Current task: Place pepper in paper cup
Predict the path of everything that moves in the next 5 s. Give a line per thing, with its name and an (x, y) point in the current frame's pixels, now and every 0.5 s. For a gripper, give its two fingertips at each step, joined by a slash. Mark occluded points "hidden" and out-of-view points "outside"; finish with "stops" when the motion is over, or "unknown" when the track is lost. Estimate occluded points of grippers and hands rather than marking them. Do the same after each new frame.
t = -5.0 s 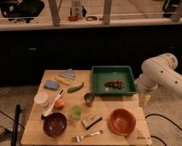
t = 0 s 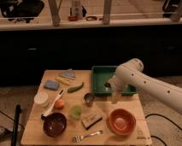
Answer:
robot's right gripper: (113, 103)/(109, 84) (112, 100)/(108, 82) (111, 97)/(108, 79) (110, 94)/(108, 77) (107, 93)/(104, 76) (98, 89)/(92, 72) (91, 89)/(83, 73) (85, 90)/(77, 76) (83, 91)/(75, 77) (81, 94)/(75, 80) (80, 97)/(74, 85)

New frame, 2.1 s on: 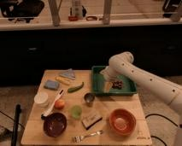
green pepper: (76, 88) (76, 88) (76, 88) (76, 88) (76, 88) (76, 88) (76, 88) (75, 88) (72, 89) (70, 89) (67, 89)
robot's right gripper: (105, 92)/(101, 75) (97, 89)/(90, 72) (89, 90)/(82, 74) (85, 90)/(77, 76) (82, 92)/(75, 77) (81, 95)/(74, 81) (79, 97)/(74, 86) (77, 93)/(76, 90) (78, 92)/(77, 91) (78, 87)/(78, 86) (76, 85)/(76, 84)

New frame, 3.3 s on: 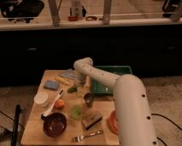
green pepper: (76, 88) (73, 89) (71, 89) (68, 89) (65, 89) (63, 89) (60, 89) (58, 90) (55, 90) (52, 90) (51, 90)
robot's right gripper: (78, 95)/(76, 89) (77, 92)/(77, 91) (78, 89)/(78, 88) (78, 85)/(78, 84) (74, 86)/(73, 85) (68, 87)/(67, 86) (64, 88)/(63, 88) (60, 89)/(59, 89) (57, 90)/(56, 89) (54, 91)/(53, 90) (52, 91)/(51, 90)

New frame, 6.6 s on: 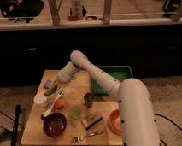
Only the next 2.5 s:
green pepper: (51, 91) (44, 92) (39, 93) (38, 94) stops
robot's right gripper: (52, 92)/(51, 92) (45, 93)/(44, 92) (41, 94)/(40, 93) (40, 95)/(39, 94) (40, 95)/(39, 95) (40, 97)/(37, 95)

